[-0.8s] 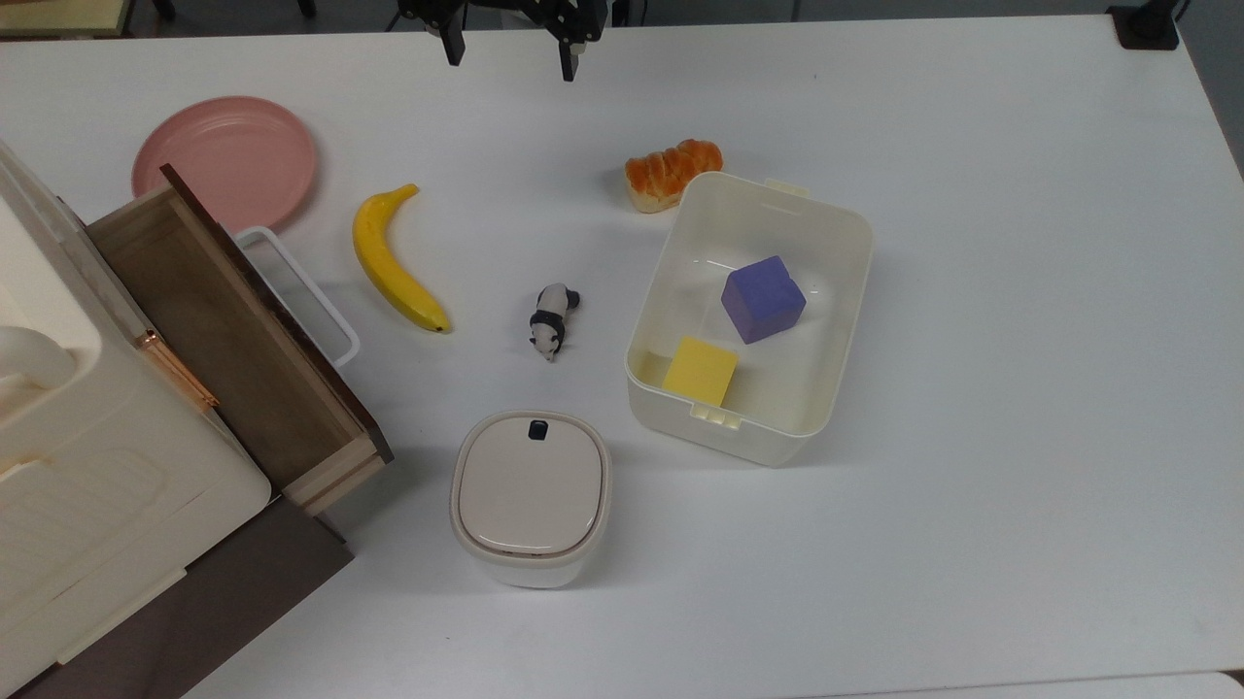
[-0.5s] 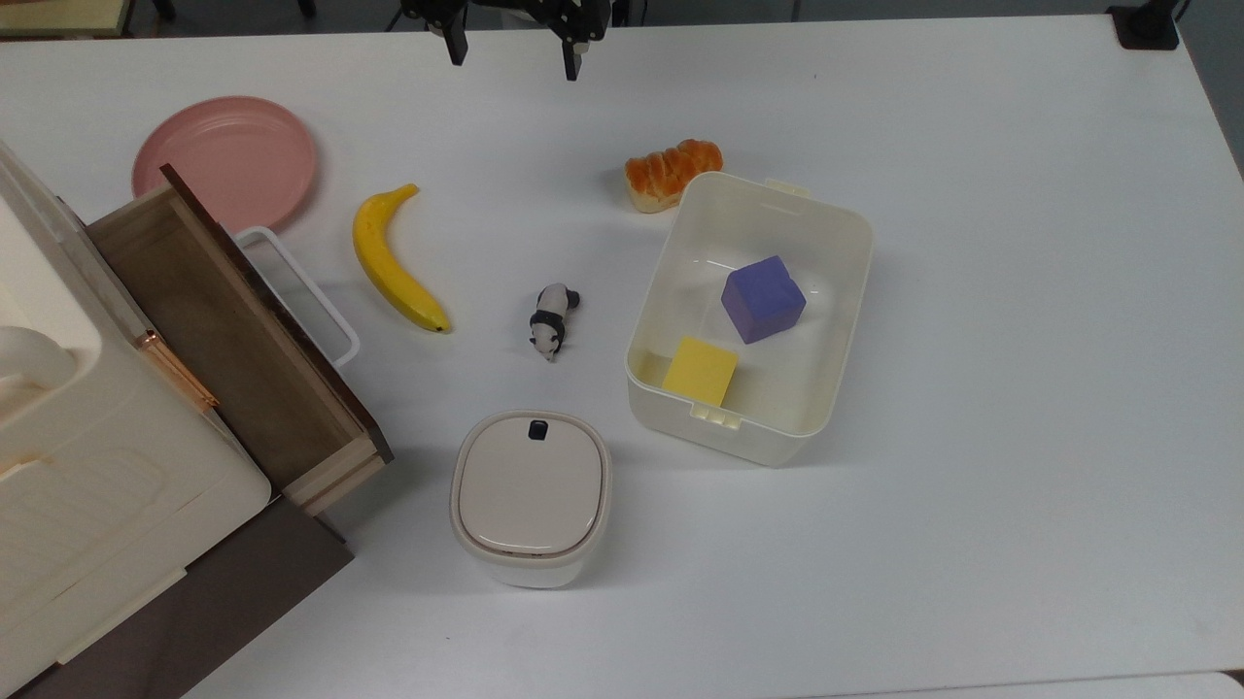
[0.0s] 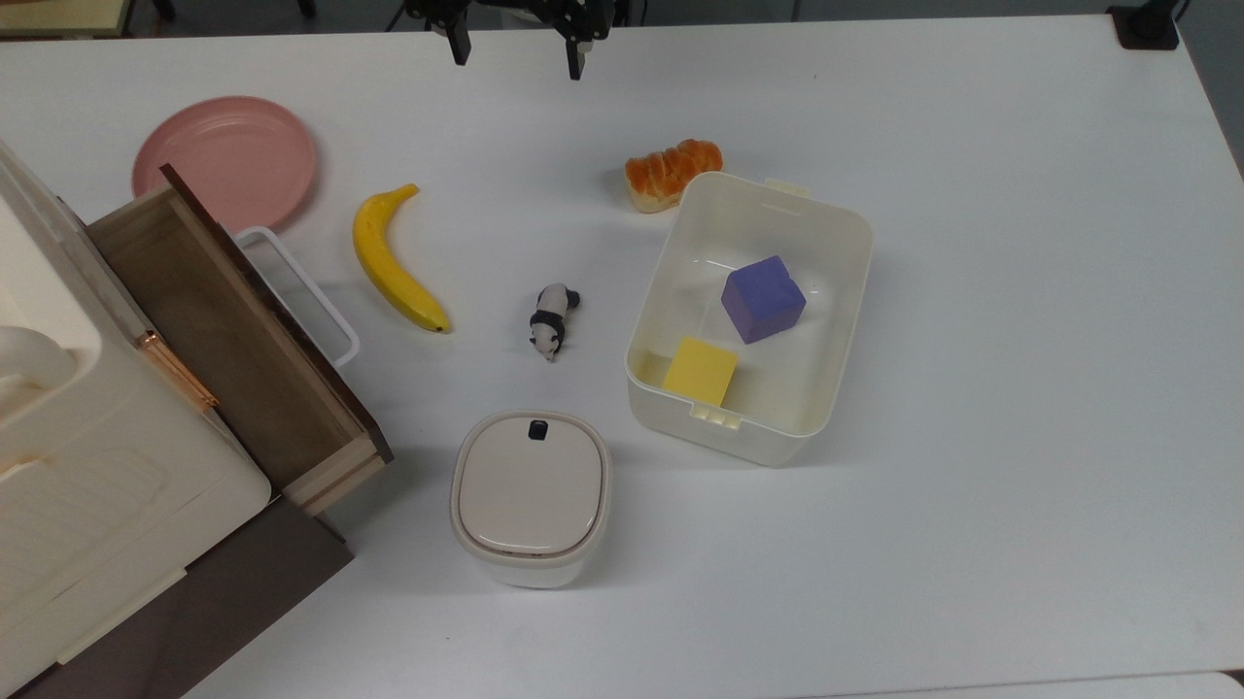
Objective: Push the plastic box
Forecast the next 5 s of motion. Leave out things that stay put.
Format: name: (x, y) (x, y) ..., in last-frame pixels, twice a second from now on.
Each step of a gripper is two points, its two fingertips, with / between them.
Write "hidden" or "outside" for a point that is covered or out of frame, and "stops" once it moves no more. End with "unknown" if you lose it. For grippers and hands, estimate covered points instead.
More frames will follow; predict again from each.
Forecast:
gripper: (470, 63)/(572, 75) (471, 63)/(573, 75) (472, 65)/(576, 73) (477, 71)/(582, 70) (470, 107)/(562, 73) (498, 173)/(562, 116) (557, 237)/(596, 170) (571, 264)/(606, 197) (570, 268)/(605, 201) (574, 282)/(609, 216) (601, 303)/(638, 240)

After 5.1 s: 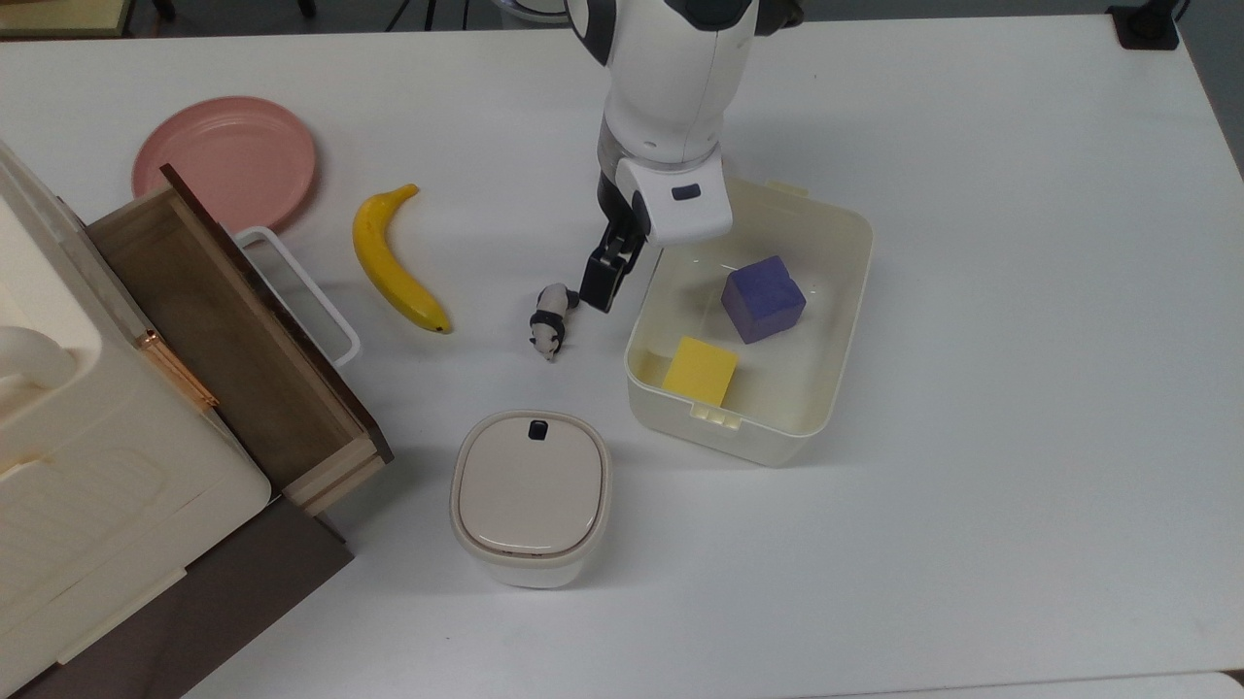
translucent plastic box: (748, 318) (767, 329) (807, 340) (831, 348) stops
purple cube: (764, 299) (781, 307) (822, 323) (843, 330) stops
yellow cube: (700, 375) (716, 385) (748, 393) (769, 399) stops
gripper: (601, 306)/(639, 244) (619, 339)/(660, 280) (665, 353)/(704, 297) (701, 350)/(735, 294) (696, 350)/(732, 294) (649, 271)/(709, 225) (564, 203)/(654, 183) (464, 139)/(569, 141) (458, 92)/(563, 102) (461, 72)/(565, 85) (476, 71)/(578, 79)

